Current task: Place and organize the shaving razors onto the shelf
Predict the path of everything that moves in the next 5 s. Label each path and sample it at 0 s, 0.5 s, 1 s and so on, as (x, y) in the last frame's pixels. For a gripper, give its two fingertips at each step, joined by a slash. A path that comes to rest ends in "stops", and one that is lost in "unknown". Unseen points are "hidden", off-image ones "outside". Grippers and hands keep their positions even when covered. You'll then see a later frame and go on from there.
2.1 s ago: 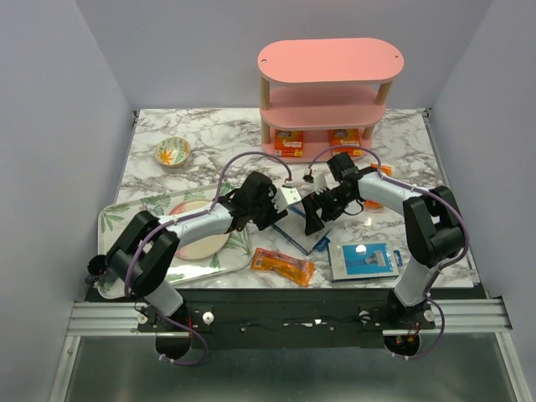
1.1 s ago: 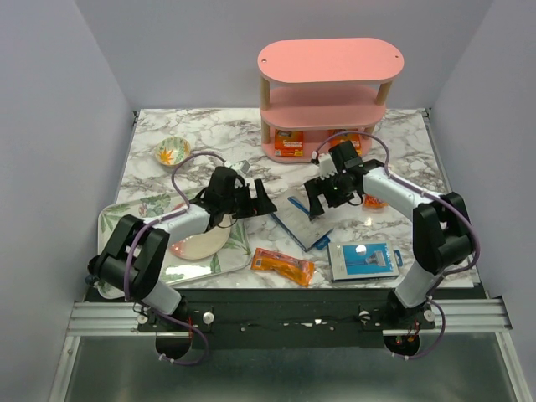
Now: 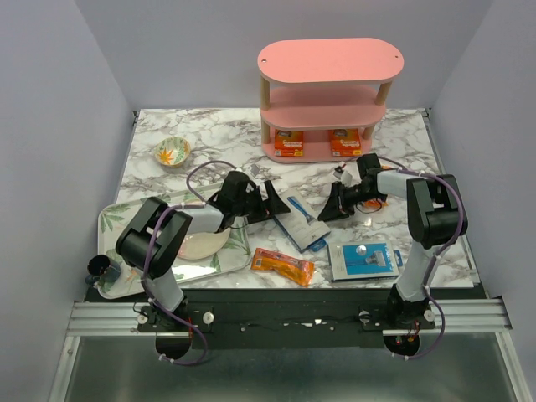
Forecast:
blue and white razor box: (301, 220) (303, 219) (306, 213) (302, 210) (297, 213) (288, 207) (283, 201) (303, 186) (318, 188) (335, 161) (344, 143)
robot's left gripper: (272, 217)/(289, 210) (278, 219)/(295, 214) (293, 209)/(300, 205) (290, 205)/(297, 201) (280, 203)/(286, 197) (277, 202)/(283, 195) (272, 197)/(276, 189) (242, 180)/(258, 166) (240, 179)/(261, 184) (233, 172)/(255, 181) (232, 173)/(254, 182)
robot's right gripper: (319, 219)/(321, 220) (322, 219)/(323, 221) (323, 217)/(326, 220) (305, 209)/(322, 191) (293, 235)/(303, 208) (290, 237)/(298, 210) (289, 218)/(292, 206) (312, 207)/(318, 197) (331, 190)/(338, 186) (364, 157)/(367, 160) (371, 146)/(373, 149)

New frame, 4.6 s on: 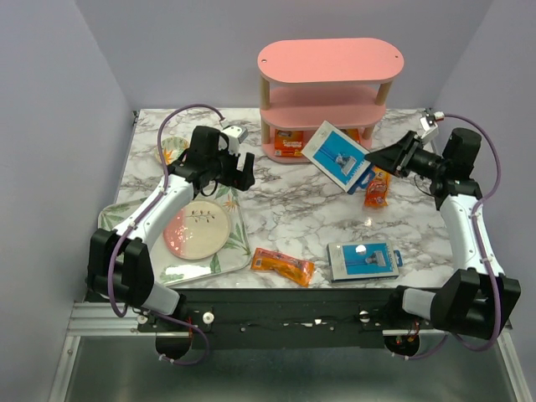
blue and white razor box: (338, 157) (346, 140) (354, 127) (357, 123) (361, 119) (362, 116) (361, 116) (359, 116) (359, 116) (361, 115) (363, 110)
robot's left gripper: (232, 172)/(254, 181) (233, 173)/(255, 182) (237, 169)/(258, 180) (239, 183)/(259, 196) (253, 191)/(271, 208) (260, 176)/(279, 193) (266, 179)/(284, 197) (267, 180)/(285, 199) (265, 188)/(282, 206) stops
robot's right gripper: (366, 156)/(368, 159) (372, 142)/(374, 146) (385, 126)/(386, 133) (392, 119)/(391, 128) (392, 121)/(391, 130) (383, 123)/(380, 141) (369, 123)/(368, 140) (364, 125)/(363, 141) (356, 130)/(357, 146) (359, 132)/(359, 142) (367, 124)/(366, 134)

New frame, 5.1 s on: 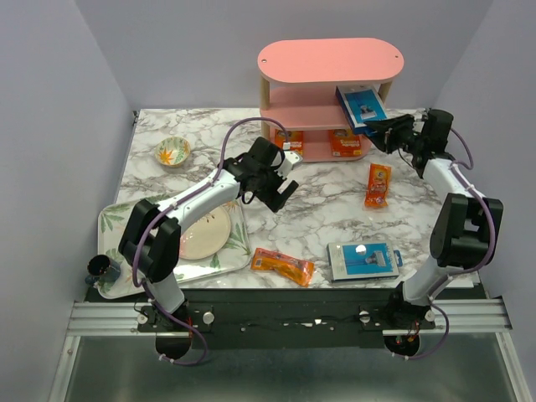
blue and white razor box: (363, 260) (363, 260) (363, 260) (363, 260) (363, 260) (363, 260) (363, 260) (363, 260) (363, 260) (362, 261) (349, 226)
robot's left gripper: (265, 189)/(283, 207) (274, 180)/(292, 198) (281, 172)/(299, 189) (278, 178)/(296, 196) (285, 182)/(302, 202) (285, 184)/(302, 204) (283, 189)/(300, 208) (285, 186)/(300, 208) (276, 201)/(290, 223) (275, 200)/(289, 222) (259, 195)/(278, 212)
robot's right gripper: (366, 123)/(365, 133) (360, 115)/(359, 137) (366, 130)/(366, 130) (363, 136)/(363, 136) (358, 128)/(358, 128) (357, 121)/(357, 121) (357, 127)/(365, 135) (397, 207)/(405, 206) (402, 243)/(411, 238) (396, 258)/(402, 254) (387, 227)/(387, 227)

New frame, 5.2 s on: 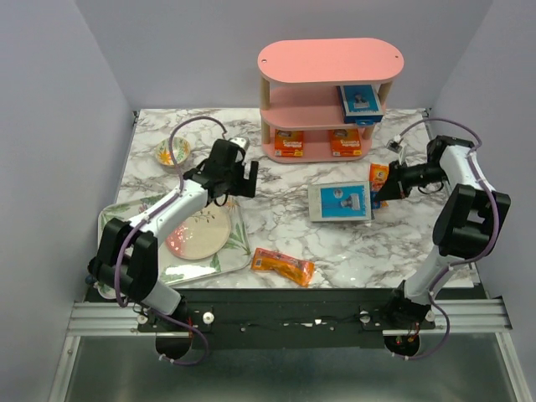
blue and white razor box: (341, 202) (322, 208) (312, 207) (308, 204) (307, 202) (303, 198) (277, 171) (284, 125) (286, 121) (287, 114) (287, 114)
robot's left gripper: (231, 186)/(256, 190) (285, 201)/(304, 197) (284, 225)/(298, 208) (305, 233)/(319, 213) (305, 223)/(314, 211) (299, 213)/(304, 207) (270, 189)/(273, 185) (270, 145)/(272, 142) (273, 139)/(274, 135) (274, 126)/(275, 121) (273, 124)/(275, 115)
robot's right gripper: (374, 199)/(374, 199) (351, 207)/(351, 207) (335, 210)/(335, 210) (328, 212)/(328, 212) (325, 220)/(325, 220) (317, 223)/(321, 229) (323, 219)/(329, 219) (327, 206)/(334, 202) (333, 195)/(340, 191) (329, 182)/(336, 179) (329, 179)/(336, 176)

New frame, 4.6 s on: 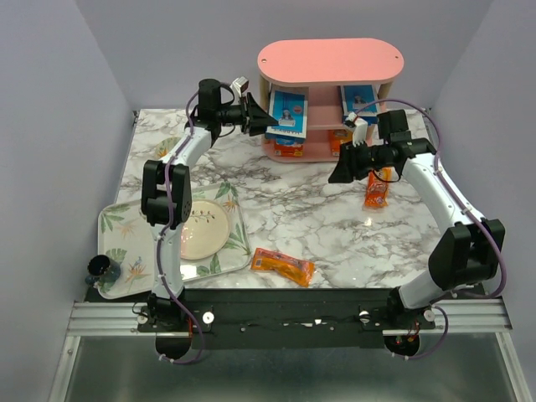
blue and white razor box: (287, 114) (287, 113) (286, 113) (286, 114) (285, 116) (284, 118) (286, 117) (289, 111) (284, 105) stops
robot's left gripper: (274, 126)/(276, 121) (274, 124)/(276, 114) (275, 130)/(278, 119) (276, 130)/(281, 114) (249, 152)/(256, 136) (242, 142)/(242, 142) (259, 137)/(259, 137) (272, 140)/(272, 140) (252, 152)/(252, 152) (250, 157)/(250, 157) (248, 157)/(248, 157)
robot's right gripper: (329, 180)/(336, 177) (329, 179)/(336, 177) (328, 179)/(335, 176) (326, 178)/(333, 175) (318, 173)/(325, 168) (288, 156)/(288, 156) (300, 145)/(300, 145) (306, 139)/(306, 139) (297, 130)/(297, 130) (299, 128)/(299, 128) (303, 129)/(303, 129)

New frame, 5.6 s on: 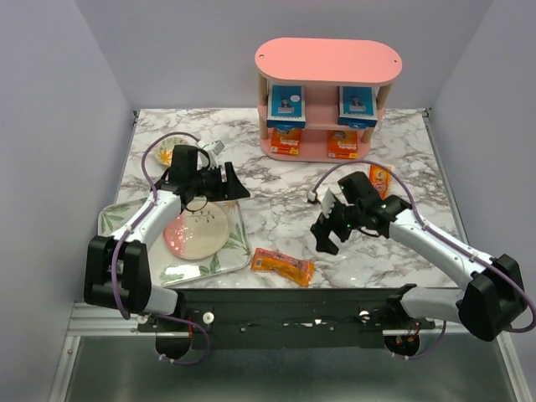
orange razor packet: (283, 266) (283, 266) (283, 267) (282, 267) (287, 260) (285, 207) (291, 199) (295, 202) (295, 204) stops
robot's left gripper: (235, 195)/(250, 193) (220, 190)/(241, 185) (209, 193)/(230, 187) (213, 189)/(232, 181) (216, 185)/(234, 176) (233, 182)/(246, 182) (266, 183)/(271, 190) (277, 170)/(279, 185) (282, 190)/(281, 194) (284, 186)/(284, 186) (283, 186)/(283, 186)
robot's right gripper: (316, 249)/(327, 225) (293, 288)/(295, 259) (277, 277)/(282, 257) (280, 269)/(281, 258) (286, 258)/(286, 258) (290, 195)/(290, 195) (296, 196)/(296, 196) (300, 201)/(300, 201) (300, 202)/(300, 202) (304, 201)/(305, 185) (301, 218)/(307, 195)

